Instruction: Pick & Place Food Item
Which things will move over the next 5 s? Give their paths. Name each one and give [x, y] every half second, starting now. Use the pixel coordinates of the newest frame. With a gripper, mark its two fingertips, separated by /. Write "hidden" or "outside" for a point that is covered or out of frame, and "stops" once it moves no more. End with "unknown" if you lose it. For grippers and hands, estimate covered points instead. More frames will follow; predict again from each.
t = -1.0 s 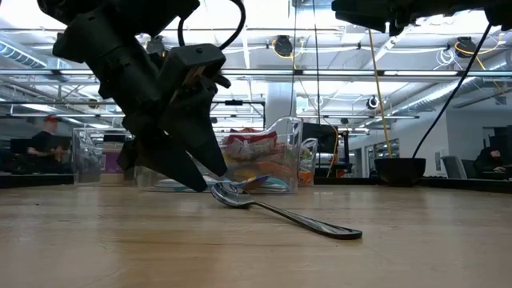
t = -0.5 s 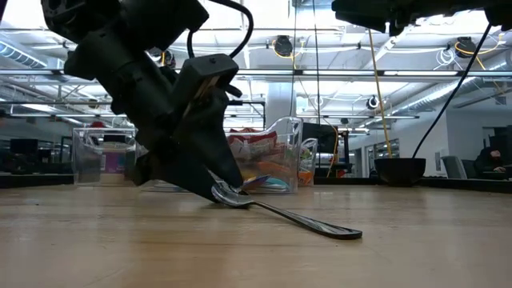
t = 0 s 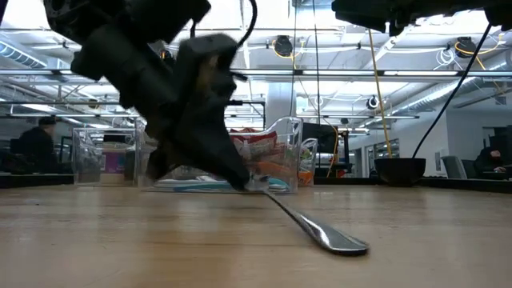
metal spoon: [303, 217] [285, 65] [270, 45] [269, 48] [267, 49] [265, 53] [247, 95] [232, 165] [229, 180] stops
robot's left gripper: [239, 182]/[241, 180] [250, 24]/[251, 24] [244, 18]/[244, 18] [243, 19]/[243, 18] [243, 19]/[243, 18] outside outside [189, 2]/outside outside [129, 47]/[128, 44] [114, 64]/[113, 62]
robot's right gripper: [331, 8]/[335, 17] outside/[332, 9] [307, 24]/[308, 41] [267, 57]/[269, 71] [268, 66]/[268, 67] [267, 70]/[267, 70] [250, 102]/[250, 102] [247, 125]/[252, 130] [333, 35]/[330, 49] [393, 52]/[384, 65] [406, 61]/[399, 73]

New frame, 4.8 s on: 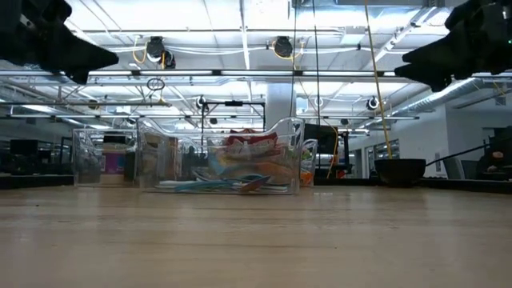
robot's right gripper: [407, 55]/[399, 68] [401, 67]/[393, 78] [400, 88]/[392, 97] [400, 84]/[391, 95] stops

